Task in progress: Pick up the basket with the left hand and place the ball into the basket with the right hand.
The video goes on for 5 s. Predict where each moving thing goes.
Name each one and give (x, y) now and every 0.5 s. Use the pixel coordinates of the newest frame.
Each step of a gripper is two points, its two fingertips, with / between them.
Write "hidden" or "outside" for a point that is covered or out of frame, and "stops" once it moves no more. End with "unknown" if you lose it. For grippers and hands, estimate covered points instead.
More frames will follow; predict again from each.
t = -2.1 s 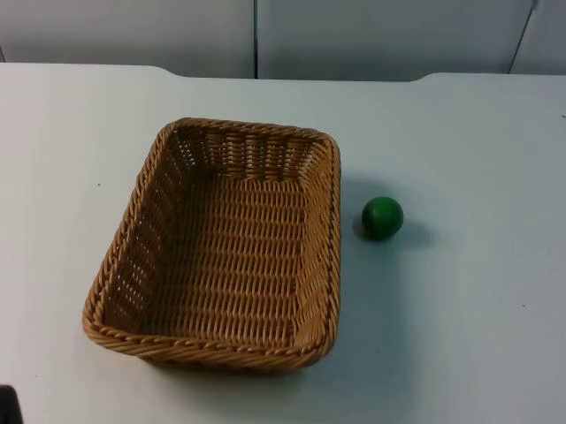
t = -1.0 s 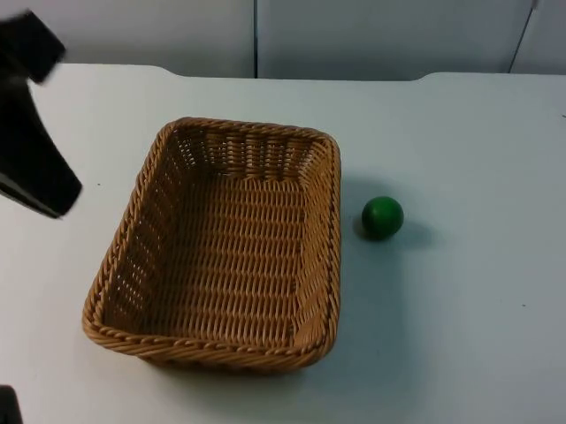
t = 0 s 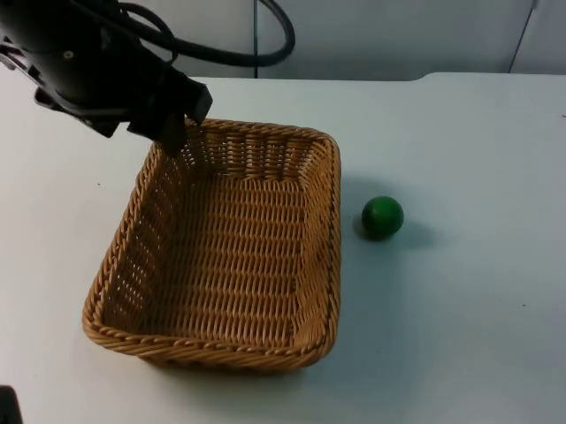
brown wicker basket: (222, 246) (221, 246) (218, 245) (209, 244) (200, 229) (201, 166) (202, 162) (202, 162) (201, 159) (200, 155) (199, 151)
robot's left gripper: (124, 132)/(178, 147) (112, 189)/(162, 204) (107, 228)/(156, 240) (133, 239)/(148, 241) (106, 195)/(118, 195) (121, 146)/(132, 142) (123, 144)/(134, 140) (123, 144)/(134, 140) (123, 144)/(134, 140) (122, 138)/(133, 134) (122, 135)/(133, 131)

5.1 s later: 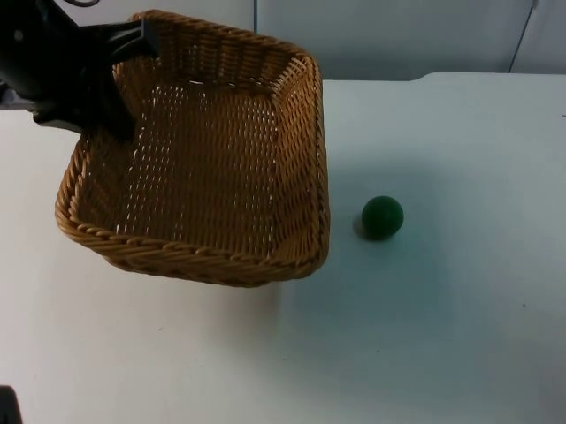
brown wicker basket: (199, 150) (199, 150) (199, 150) (199, 149) (199, 148) (198, 145) (198, 140) stops
robot's right gripper: outside outside (536, 130)/outside (415, 135)/(465, 145) (392, 184)/(444, 186) (378, 193)/(429, 195) (359, 213)/(408, 217) (360, 219)/(404, 222) (363, 219)/(402, 222) (360, 212)/(399, 215) (362, 219)/(402, 221)

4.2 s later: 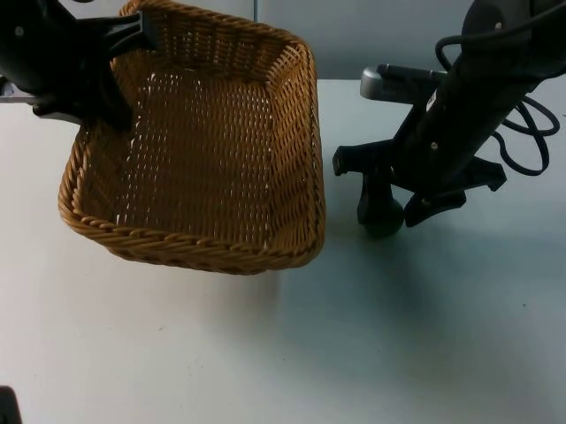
brown wicker basket: (197, 138) (197, 138) (197, 138) (197, 138) (197, 138) (196, 136) (199, 144) (222, 152) (267, 138) (273, 131) (273, 132)
green ball: (383, 217) (385, 211) (387, 205) (390, 167) (400, 2) (280, 18) (248, 22) (245, 36) (261, 59) (270, 76) (237, 134)
robot's left gripper: (119, 124)/(131, 121) (119, 124)/(131, 121) (119, 124)/(131, 121) (119, 124)/(131, 121) (119, 124)/(130, 121) (119, 122)/(130, 119) (119, 121)/(130, 117) (132, 153)/(143, 150) (184, 125)/(194, 118) stops
robot's right gripper: (363, 219)/(402, 221) (360, 212)/(399, 215) (365, 234)/(403, 237) (369, 198)/(404, 198) (372, 19)/(409, 21) (248, 49)/(278, 44) (228, 55)/(256, 44) (235, 78)/(261, 65) (260, 100)/(281, 83) (270, 94)/(293, 76) (269, 118)/(300, 99)

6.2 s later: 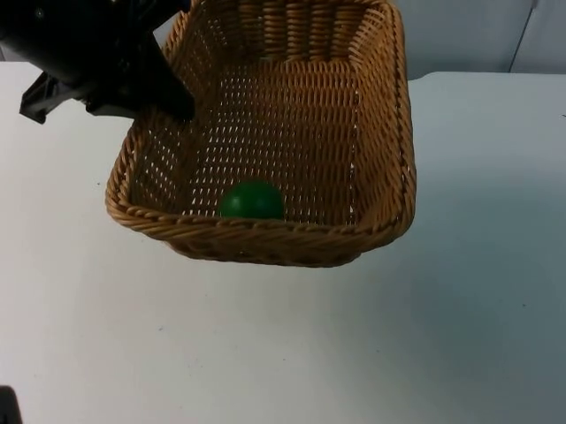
brown wicker basket: (270, 130) (258, 172) (248, 208) (243, 218) stops
green ball: (252, 209) (259, 248) (263, 280) (251, 287) (242, 286) (248, 286) stops
robot's left gripper: (184, 119)/(194, 113) (185, 183)/(194, 177) (172, 200)/(183, 194) (149, 209)/(194, 192) (128, 204)/(173, 191) (114, 113)/(123, 111) outside outside stops

